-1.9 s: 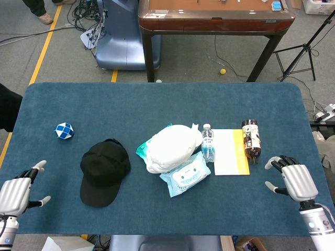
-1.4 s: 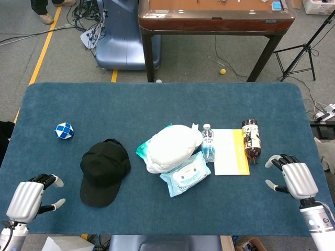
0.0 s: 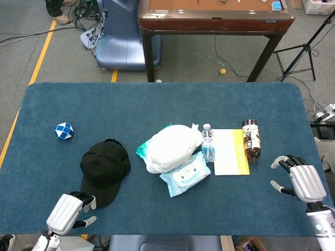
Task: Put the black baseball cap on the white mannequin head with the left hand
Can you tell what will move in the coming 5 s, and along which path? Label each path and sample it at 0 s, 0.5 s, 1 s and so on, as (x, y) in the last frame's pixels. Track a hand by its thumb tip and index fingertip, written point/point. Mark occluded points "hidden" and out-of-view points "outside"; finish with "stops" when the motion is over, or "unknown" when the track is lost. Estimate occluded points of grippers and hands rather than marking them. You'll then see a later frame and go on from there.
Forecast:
black baseball cap: (105, 172) (105, 172) (105, 172) (103, 167) (100, 160) (101, 161) (101, 161) (101, 161) (101, 161) (101, 160) (99, 158)
left robot hand: (95, 218)/(94, 208) (103, 208)/(105, 203) (106, 199)/(111, 197) (106, 188)/(112, 183) (101, 184)/(107, 174) (98, 192)/(104, 177) (97, 201)/(102, 183) (94, 197)/(98, 181) (92, 195)/(96, 180) (92, 194)/(95, 178) (92, 191)/(93, 176)

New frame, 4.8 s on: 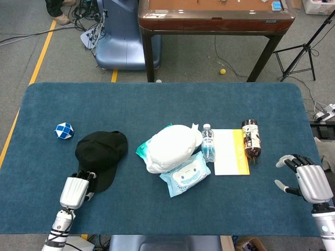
black baseball cap: (100, 160) (98, 155) (97, 149) (97, 143) (98, 138) (98, 136) (95, 132) (91, 123) (90, 109) (109, 101) (137, 109)
left robot hand: (93, 193)/(94, 177) (92, 187)/(91, 173) (92, 180)/(88, 170) (89, 174)/(85, 166) (88, 167)/(86, 162) (89, 163)/(87, 159) (86, 157)/(83, 154) (77, 144)/(75, 141) (77, 134)/(74, 131) (94, 132)/(92, 127) (119, 143)/(119, 138)
right robot hand: (275, 181)/(277, 166) (275, 181)/(277, 166) (276, 180)/(278, 166) (277, 180)/(278, 166) (277, 180)/(279, 166) (278, 180)/(280, 166) (279, 180)/(281, 166) (279, 180)/(281, 166) (280, 180)/(282, 166) (281, 180)/(284, 165) (284, 178)/(287, 163)

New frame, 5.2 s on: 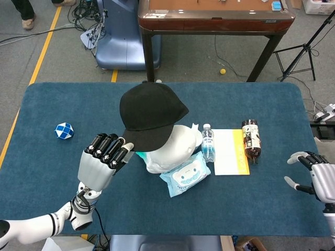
black baseball cap: (151, 116) (166, 132) (171, 140) (170, 145) (165, 148) (165, 153) stops
left robot hand: (131, 151)/(132, 146) (147, 166)/(149, 162) (156, 174)/(157, 170) (152, 178)/(154, 174) (145, 182)/(147, 178) (146, 189)/(148, 185) (147, 192)/(152, 186) (149, 196)/(159, 186) (146, 197)/(157, 185) (127, 192)/(136, 174) (91, 188)/(96, 164)
right robot hand: (285, 177)/(288, 163) (288, 173)/(292, 158) (291, 171)/(295, 156) (292, 170)/(296, 156) (293, 169)/(297, 155) (296, 168)/(300, 154) (299, 166)/(305, 152) (300, 166)/(306, 152) (300, 166)/(306, 152) (299, 166)/(305, 152) (294, 168)/(299, 154)

